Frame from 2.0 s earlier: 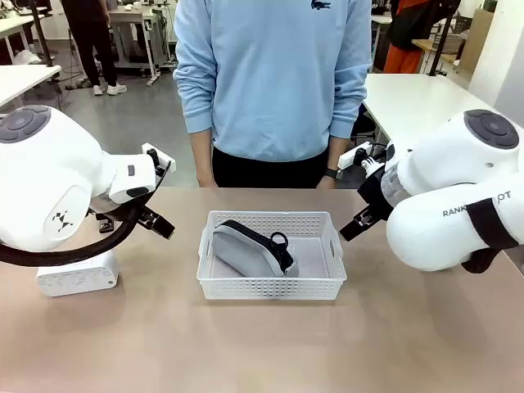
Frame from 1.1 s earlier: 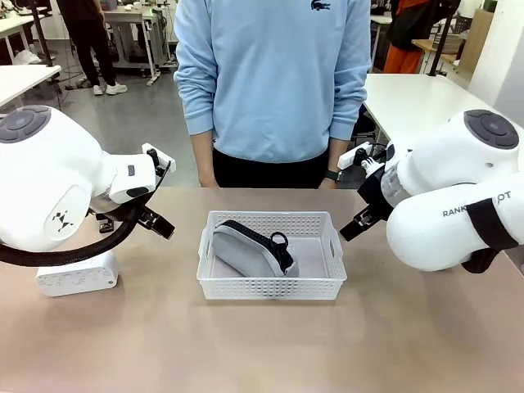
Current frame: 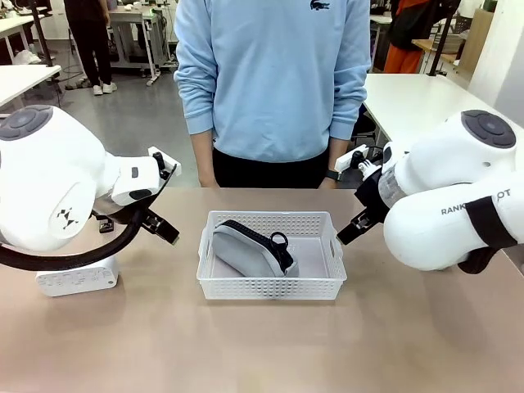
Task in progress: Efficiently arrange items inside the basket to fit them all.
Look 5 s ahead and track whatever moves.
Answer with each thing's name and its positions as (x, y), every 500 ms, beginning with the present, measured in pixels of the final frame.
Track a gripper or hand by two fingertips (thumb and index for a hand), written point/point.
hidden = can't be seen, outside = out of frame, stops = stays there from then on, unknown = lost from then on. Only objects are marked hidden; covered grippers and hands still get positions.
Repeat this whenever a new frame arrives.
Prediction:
gray pencil case with black zipper: (255, 251) (255, 251) (255, 251) (255, 251) (255, 243) (311, 239) (312, 247) stops
hand on the left: (220, 197)/(214, 209) (221, 197)/(215, 209) (222, 196)/(215, 208) (235, 174)/(234, 183) (240, 205)/(234, 222) (311, 191)/(298, 209) (308, 207)/(296, 226) (250, 176)/(244, 185) (211, 191)/(206, 201) (201, 197)/(195, 209) (199, 197)/(193, 209)
hand on the right: (316, 197)/(321, 209) (316, 197)/(321, 209) (317, 196)/(322, 208) (292, 169)/(293, 176) (262, 227)/(277, 228) (308, 232)/(324, 236) (311, 243)/(328, 246) (309, 181)/(316, 186) (310, 190)/(315, 200) (297, 196)/(302, 208) (301, 197)/(306, 209)
robot's left gripper: (172, 241)/(145, 222) (160, 225)/(140, 204) (26, 179)/(26, 165) outside outside outside outside outside/(2, 206) (5, 224)/(26, 179) outside/(23, 185) (34, 247)/(44, 213)
robot's right gripper: (362, 220)/(336, 239) (382, 200)/(359, 217) (504, 175)/(492, 181) outside outside stops

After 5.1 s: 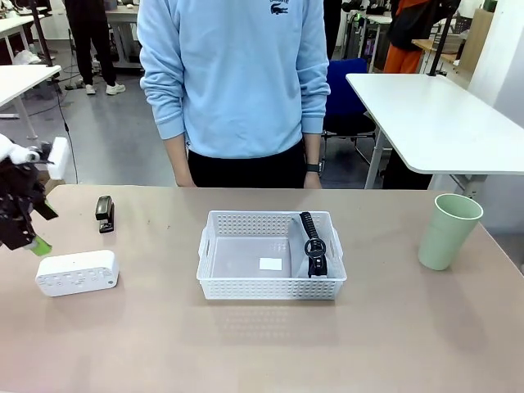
white rectangular speaker: (78, 273) (78, 273) (78, 273) (78, 273) (78, 273) (79, 270) (78, 268) (69, 260) (22, 218) (2, 200) (57, 197)
hand on the left: (198, 197)/(192, 209) (212, 196)/(206, 208) (226, 196)/(220, 207) stops
hand on the right: (301, 197)/(306, 209) (308, 196)/(313, 208) (315, 196)/(320, 207) (320, 196)/(325, 207) (318, 195)/(323, 206) (315, 194)/(320, 205) (312, 193)/(317, 204) (309, 192)/(314, 203) (310, 192)/(315, 203) (314, 193)/(318, 204) (318, 195)/(323, 206)
robot's left gripper: (41, 253)/(51, 219) (58, 272)/(71, 240) (67, 279)/(80, 249) (71, 289)/(84, 260) (75, 289)/(88, 260) (80, 284)/(85, 273) (79, 286)/(83, 278) (72, 284)/(79, 267) outside/(8, 217) outside outside/(4, 207)

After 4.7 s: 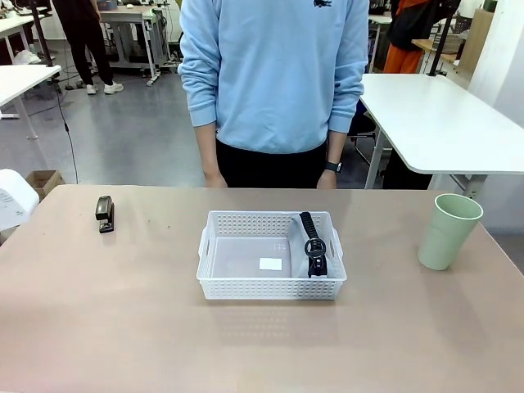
white rectangular speaker: (3, 201) (93, 194) (180, 194) (244, 202) (248, 211) (256, 234) (259, 248) (257, 252) stops
hand on the right: (315, 193)/(320, 205) (319, 196)/(324, 207) (322, 197)/(327, 209) (323, 197)/(328, 209) (325, 198)/(330, 210) (326, 198)/(330, 210) (325, 198)/(330, 209) stops
robot's left gripper: outside (41, 223)/(47, 201) (208, 218)/(207, 197) (246, 224)/(244, 205) (252, 233)/(247, 215) (266, 255)/(260, 241) (264, 267)/(257, 254) (263, 270)/(255, 257) (261, 273)/(251, 254) (264, 273)/(252, 250) (257, 259)/(245, 237)

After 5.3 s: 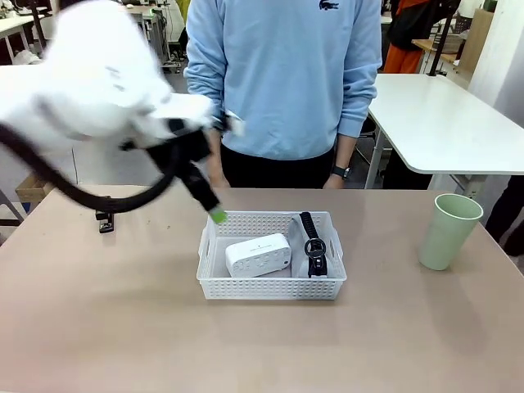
white rectangular speaker: (258, 255) (258, 256) (257, 259) (252, 269) (253, 275) stops
hand on the left: (231, 195)/(225, 206) (241, 208)/(236, 219) (248, 241)/(244, 253) (240, 255)/(240, 272) (238, 239)/(238, 254) (226, 168)/(223, 177) (209, 196)/(203, 207) (208, 196)/(202, 207) (207, 196)/(201, 207) (211, 196)/(205, 207) (223, 196)/(217, 208)
hand on the right: (321, 196)/(326, 207) (298, 206)/(305, 216) (272, 235)/(277, 250) (270, 255)/(266, 273) (277, 239)/(275, 253) (295, 169)/(296, 178) (306, 195)/(311, 207) (301, 194)/(306, 206) (302, 195)/(306, 206) (305, 195)/(310, 207) (312, 196)/(317, 208)
robot's left gripper: (224, 224)/(210, 204) (57, 236)/(81, 225) outside outside outside outside outside (27, 182)/(19, 202) (66, 177)/(26, 187) (65, 177)/(26, 187) (92, 180)/(54, 181)

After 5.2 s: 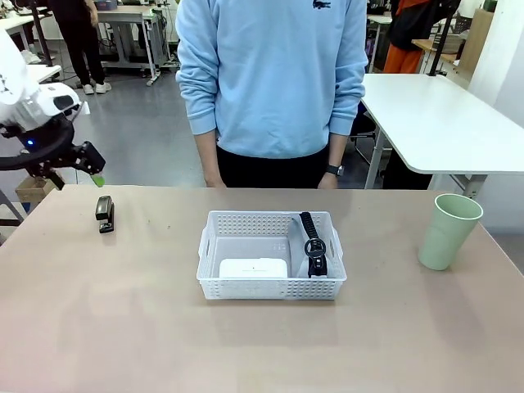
black stapler: (105, 214) (105, 214) (105, 214) (105, 214) (105, 214) (105, 214) (103, 214) (102, 212) (100, 211) (89, 213) (78, 215)
robot's left gripper: (98, 186)/(61, 189) (113, 204)/(78, 208) (119, 216)/(84, 219) (118, 218)/(81, 227) (121, 217)/(85, 225) (119, 220)/(87, 226) (113, 220)/(91, 223) (108, 220)/(94, 222) (104, 214)/(90, 216) (66, 209)/(52, 207) (60, 232)/(57, 223)

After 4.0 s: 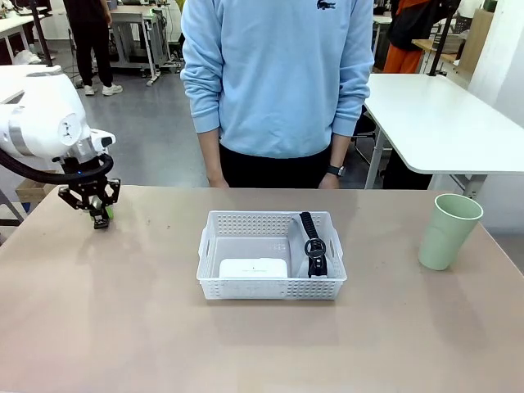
black stapler: (100, 211) (89, 213) (78, 215) (67, 216) (138, 209) (225, 203) (262, 204) (265, 206) (263, 224) (260, 241) (260, 244)
robot's left gripper: (104, 214)/(90, 216) (66, 209)/(52, 207) (60, 232)/(57, 223) (61, 231)/(57, 220) (98, 228)/(92, 216) (234, 216)/(228, 204) (264, 217)/(256, 206) (264, 215)/(256, 204) (265, 236)/(258, 226) (257, 256)/(251, 247) (262, 257)/(249, 239)

